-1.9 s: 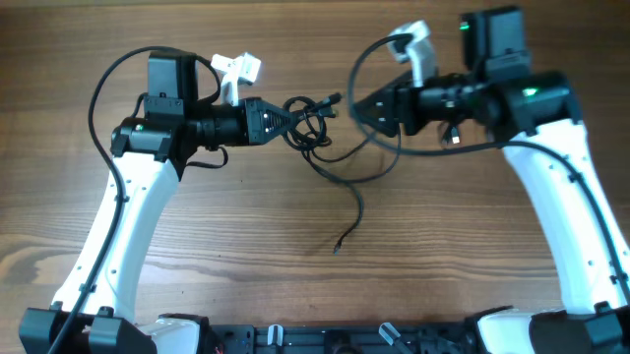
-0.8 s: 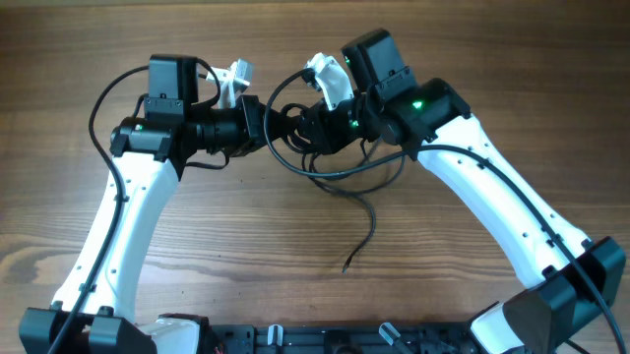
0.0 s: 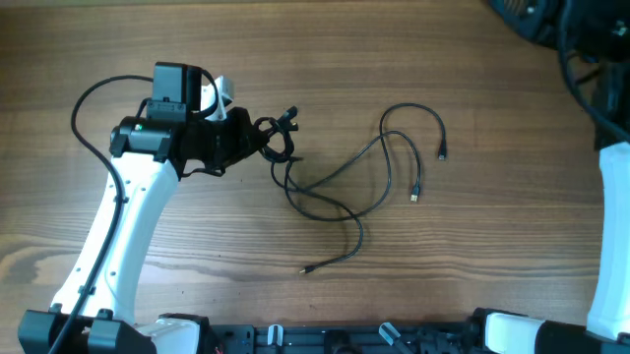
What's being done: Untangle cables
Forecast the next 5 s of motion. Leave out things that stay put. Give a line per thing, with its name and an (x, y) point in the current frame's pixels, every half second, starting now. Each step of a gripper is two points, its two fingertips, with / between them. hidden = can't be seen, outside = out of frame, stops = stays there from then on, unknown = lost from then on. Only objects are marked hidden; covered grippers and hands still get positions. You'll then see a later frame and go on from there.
black cable with small silver plug: (311, 195) (317, 189) (327, 192) (318, 190) (309, 201) (309, 201) (309, 201) (312, 190) (311, 186) (309, 184) (307, 177)
black cable with USB plug: (338, 160) (345, 155) (355, 156) (348, 161) (333, 211) (333, 211) (333, 211) (336, 203) (335, 198) (333, 196) (327, 182)
robot's left gripper: (265, 140)/(265, 140) (279, 128)/(280, 128) (294, 130)/(294, 130) (284, 130)/(284, 130) (266, 143)/(266, 142) (266, 142)/(266, 141) (266, 141)/(266, 141) (273, 131)/(273, 130) (268, 123)/(268, 123) (267, 122)/(267, 121) (263, 119)/(263, 118)
robot's right gripper: outside (329, 104)/(345, 100) (293, 136)/(300, 129) (294, 109)/(293, 107) (345, 56)/(340, 50) (322, 43)/(321, 52) (322, 88)/(329, 98) (294, 123)/(301, 124) (275, 117)/(288, 133) (271, 113)/(282, 130) (275, 94)/(275, 94)

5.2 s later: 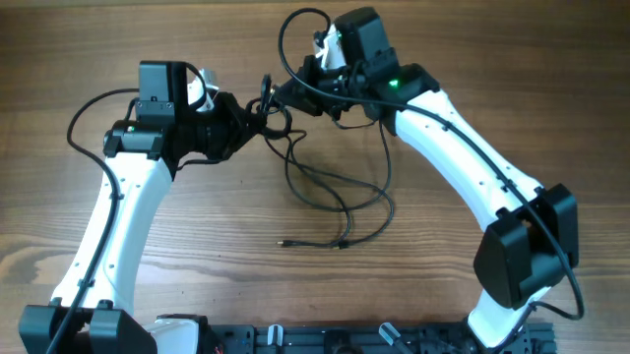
black cable with black plug: (345, 150) (357, 143) (345, 157) (348, 157) (356, 158) (359, 162) (353, 167) (346, 166) (346, 164) (350, 162) (350, 162)
black cable with small silver plug: (306, 173) (320, 160) (315, 185) (317, 184) (327, 183) (329, 191) (316, 200) (305, 201) (304, 199) (309, 195) (309, 194)
black cable with USB plug: (325, 175) (324, 130) (306, 158) (311, 154) (323, 150) (329, 153) (318, 152) (293, 146) (289, 140) (299, 134) (300, 131)
robot's left gripper: (263, 125)/(263, 124) (278, 123)/(278, 122) (260, 147)/(260, 147) (271, 132)/(271, 132) (287, 136)/(287, 135) (295, 140)/(295, 139) (271, 148)/(271, 147) (243, 158)/(243, 157) (263, 146)/(263, 146) (269, 145)/(269, 145) (269, 145)/(269, 145)
robot's right gripper: (279, 93)/(279, 94) (341, 34)/(341, 34) outside (395, 61)/(414, 70) (316, 104)/(337, 106) (323, 87)/(324, 87) (384, 84)/(385, 84) outside (357, 87)/(373, 92) (288, 117)/(308, 120) (289, 120)/(290, 120)

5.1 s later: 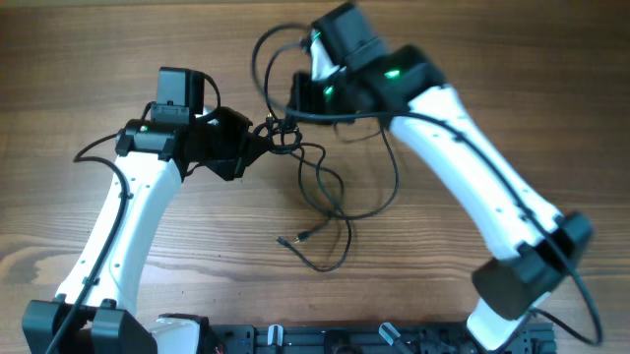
black cable with small silver plug: (309, 194) (294, 200) (294, 200) (294, 200) (294, 203) (292, 207) (294, 211) (296, 216) (288, 208) stops
black cable with USB plug: (300, 131) (322, 120) (322, 120) (322, 120) (320, 124) (316, 131) (326, 136) (339, 145) (329, 133) (328, 122) (328, 112)
robot's left gripper: (268, 145)/(268, 145) (266, 149)/(267, 148) (266, 149)/(266, 148) (266, 149)/(266, 148) (266, 149)/(266, 148) (265, 149)/(265, 148) (271, 150)/(271, 149) (271, 151)/(271, 150) (260, 146)/(260, 146) stops
robot's right gripper: (290, 106)/(290, 106) outside (330, 98)/(353, 107) (298, 137)/(323, 156) (305, 135)/(322, 151) (305, 142)/(315, 149) (336, 110)/(350, 109) (312, 149)/(318, 137) (299, 169)/(303, 156) (304, 152)/(304, 152) (325, 92)/(325, 92)

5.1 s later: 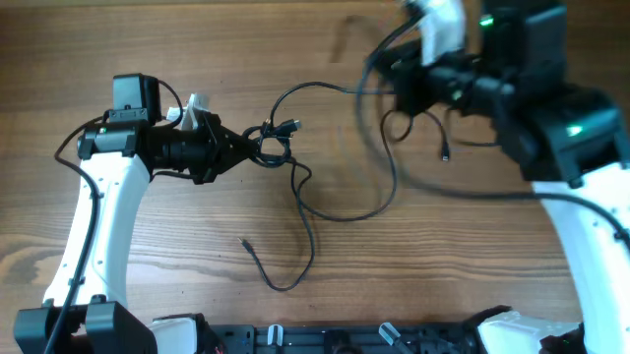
black cable with black plug: (346, 165) (346, 165) (346, 159) (346, 155) (346, 155) (346, 155) (344, 154) (344, 161) (352, 183) stops
black cable with small silver plug: (282, 208) (277, 209) (277, 194) (280, 184) (280, 184) (280, 185) (278, 188) (285, 203) (309, 234) stops
black cable with USB plug: (328, 110) (331, 145) (322, 161) (326, 154) (326, 154) (326, 154) (320, 156) (314, 168) (320, 196) stops
robot's left gripper: (256, 148)/(256, 148) (257, 150)/(257, 149) (261, 131)/(261, 131) (264, 128)/(264, 128) (266, 129)/(266, 128) (269, 132)/(269, 132) (270, 130)/(271, 128) (269, 127)/(269, 126) (267, 164)/(267, 163) stops
robot's right gripper: (375, 57)/(376, 57) (404, 56)/(439, 61) (336, 117)/(370, 99) (297, 126)/(311, 121) (278, 118)/(287, 116) (270, 101)/(276, 100) (282, 118)/(283, 118) (278, 120)/(296, 115) (276, 156)/(291, 129) (282, 172)/(289, 153) (276, 169)/(278, 163)

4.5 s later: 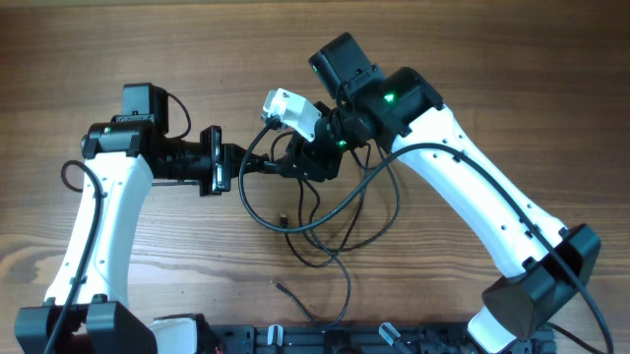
robot's left gripper: (268, 165)/(268, 165) (268, 165)/(268, 164) (246, 178)/(249, 158) (255, 147)/(261, 133) (249, 164)/(251, 157) (255, 162)/(257, 144) (260, 158)/(261, 146) (263, 170)/(267, 144) (245, 174)/(255, 154) (251, 151)/(258, 139) (250, 159)/(262, 155)
robot's right gripper: (282, 172)/(289, 153) (276, 169)/(278, 163) (272, 161)/(273, 159) (274, 156)/(275, 155) (274, 156)/(274, 155) (274, 155)/(275, 154) (277, 154)/(278, 153) (274, 150)/(275, 149) stops

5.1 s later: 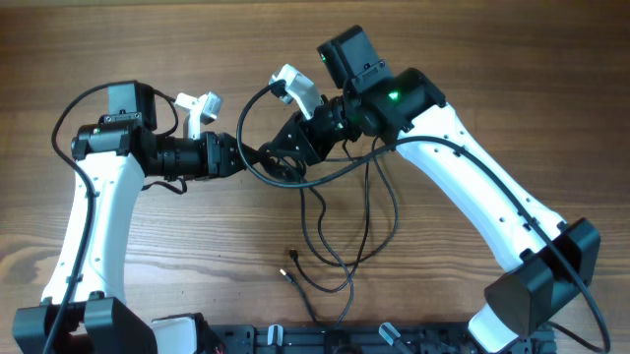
black cable with black plug: (353, 187) (350, 166) (348, 165) (348, 157) (354, 155) (348, 152) (344, 149) (336, 148) (354, 140) (396, 164) (406, 181)
black cable with small silver plug: (312, 232) (303, 199) (302, 199) (299, 182) (306, 173) (300, 167) (292, 157) (279, 152) (309, 134) (324, 192) (317, 200)
black cable with USB plug: (324, 208) (315, 180) (310, 180) (308, 167) (334, 165) (330, 158) (331, 155) (321, 154) (335, 163) (384, 174) (397, 182)
robot's left gripper: (248, 159)/(260, 157) (235, 151)/(264, 151) (251, 140)/(271, 142) (260, 136)/(281, 131) (273, 127)/(306, 108) (280, 109)/(304, 95) (286, 111)/(310, 96) (291, 111)/(311, 97) (264, 132)/(282, 120) (255, 127)/(271, 120) (236, 134)/(260, 123)
robot's right gripper: (272, 148)/(272, 147) (287, 116)/(287, 116) (291, 113)/(291, 113) (293, 97)/(293, 97) (295, 93)/(296, 93) (297, 96)/(297, 96) (292, 90)/(292, 91) (290, 87)/(290, 87) (342, 37)/(342, 37) (370, 103)/(370, 103) (330, 120)/(368, 122)

